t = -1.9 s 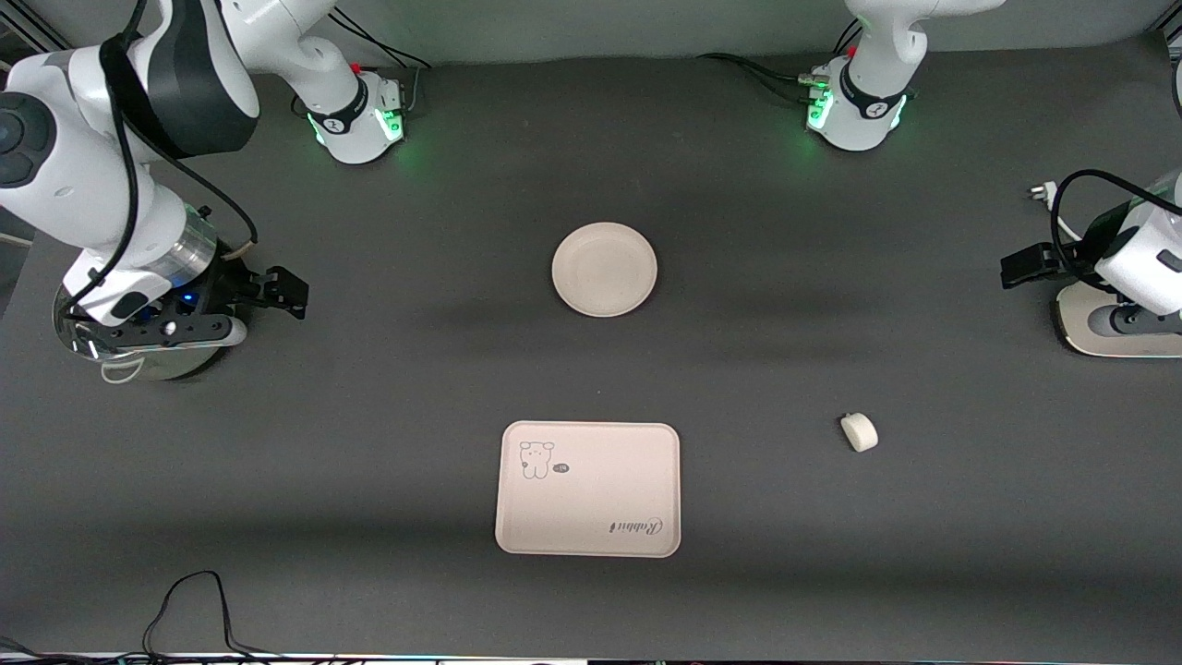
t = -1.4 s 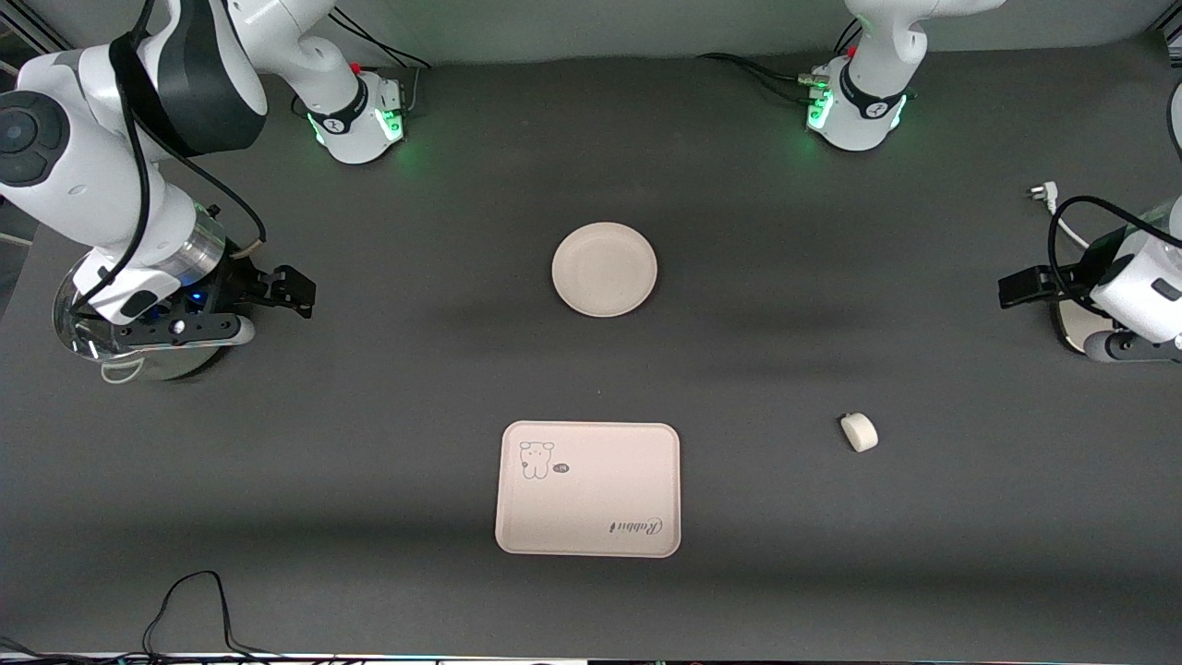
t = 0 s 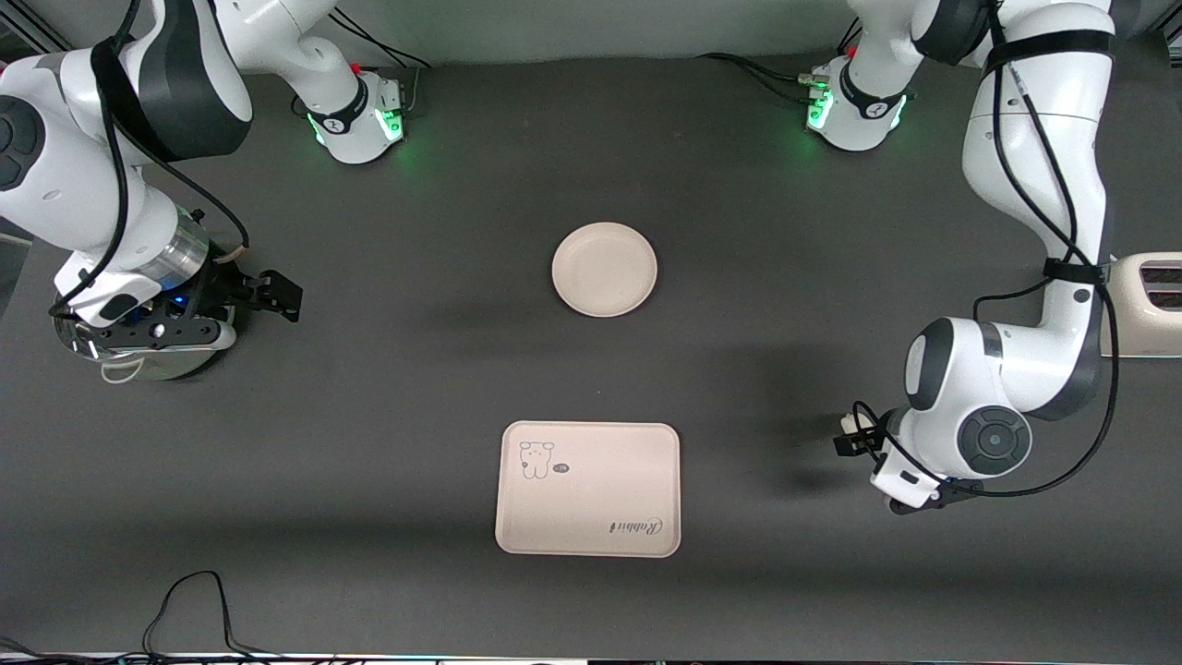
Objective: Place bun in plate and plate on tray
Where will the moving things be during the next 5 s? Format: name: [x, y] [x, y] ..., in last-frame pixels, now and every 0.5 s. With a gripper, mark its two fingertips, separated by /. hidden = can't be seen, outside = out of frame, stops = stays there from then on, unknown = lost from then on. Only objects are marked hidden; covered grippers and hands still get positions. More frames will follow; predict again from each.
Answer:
small white bun: [859, 432] [859, 432] [859, 432] [859, 428] [876, 413] [815, 360] hidden hidden hidden hidden hidden
robot's left gripper: [847, 441]/[900, 427] [838, 450]/[888, 435] [835, 454]/[883, 441] [857, 439]/[872, 435] [888, 423]/[891, 422] [818, 368]/[820, 367] [654, 304]/[657, 303] [608, 273]/[610, 272] [609, 279]/[615, 277] [610, 295]/[650, 281] [745, 338]/[803, 324]
robot's right gripper: [227, 318]/[293, 316] [217, 321]/[281, 320] [222, 311]/[285, 309] [246, 305]/[308, 299] [260, 301]/[322, 295] [262, 302]/[324, 295] [332, 302]/[390, 293] [389, 289]/[446, 279] [407, 291]/[461, 283] [421, 294]/[474, 286] [464, 299]/[514, 288]

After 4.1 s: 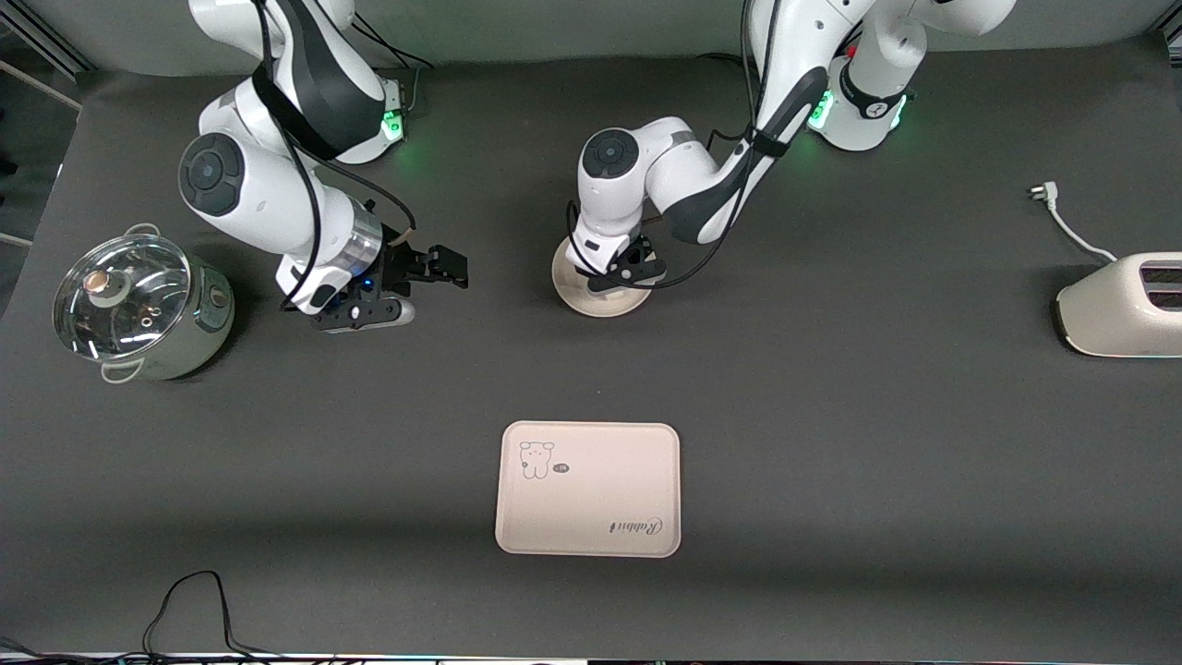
small white bun: hidden hidden hidden [593, 292] [593, 292] [593, 292] [593, 292] [599, 262] [609, 235] [615, 260] [609, 335]
round beige plate: [604, 270] [604, 270] [604, 270] [604, 270] [604, 270] [604, 270] [604, 270] [607, 267] [606, 265] [595, 283] [586, 361]
robot's left gripper: [606, 279]/[616, 276] [624, 304]/[671, 288] [784, 344]/[845, 332] [965, 337]/[1036, 326] [1029, 292]/[1104, 279] [987, 308]/[1059, 298] [986, 311]/[1057, 301] [995, 312]/[1066, 301] [1004, 313]/[1074, 300] [1000, 313]/[1070, 301] [992, 315]/[1062, 304]
robot's right gripper: [411, 290]/[465, 282] [426, 298]/[478, 290] [472, 297]/[521, 285] [507, 280]/[552, 268] [526, 272]/[568, 260] [535, 273]/[572, 262] [543, 272]/[573, 263] [561, 268]/[563, 268] [560, 270]/[562, 270] [538, 283]/[539, 283] [520, 365]/[521, 365]

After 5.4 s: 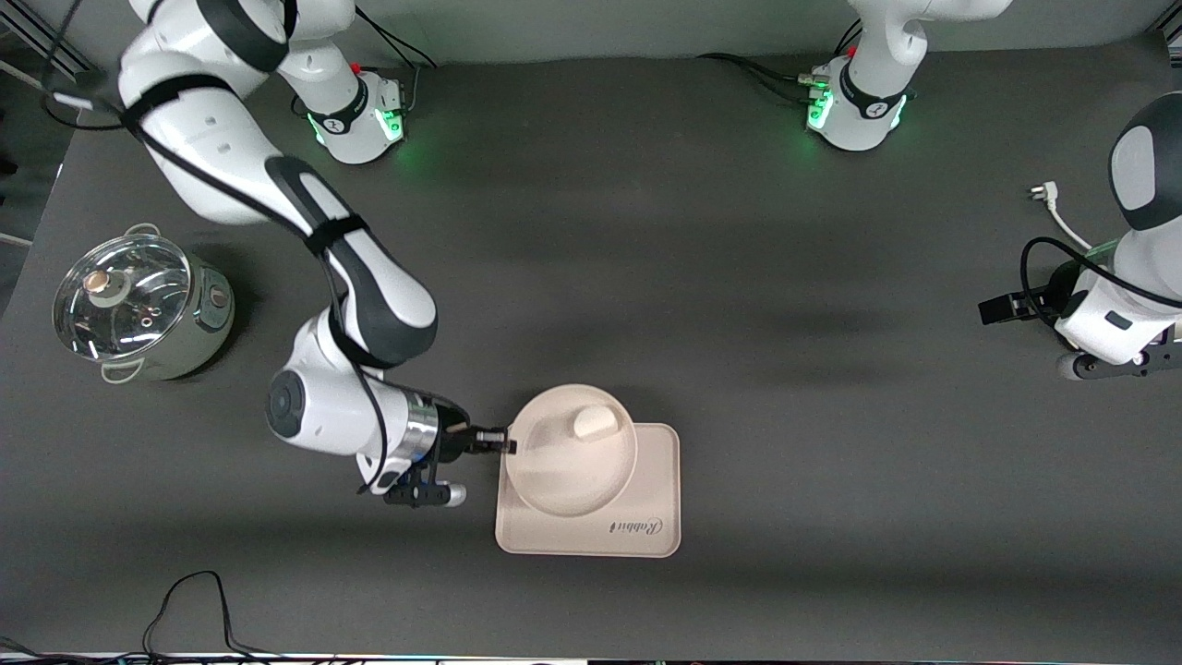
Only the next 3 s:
small white bun: [593, 423] [600, 463] [606, 503] [612, 534] [617, 532] stops
round beige plate: [571, 451] [583, 467] [595, 484] [604, 497] stops
robot's left gripper: [988, 317]/[1057, 306] [1008, 314]/[1079, 301] [1016, 253]/[1092, 241] [1045, 195]/[1127, 182] [1028, 214]/[1106, 202] [1023, 222]/[1101, 210] [1022, 230]/[1100, 219]
robot's right gripper: [512, 450]/[513, 450] [538, 481]/[540, 481] [538, 489]/[548, 488] [482, 506]/[524, 501] [297, 474]/[354, 465] [188, 337]/[254, 338] [199, 317]/[263, 318]

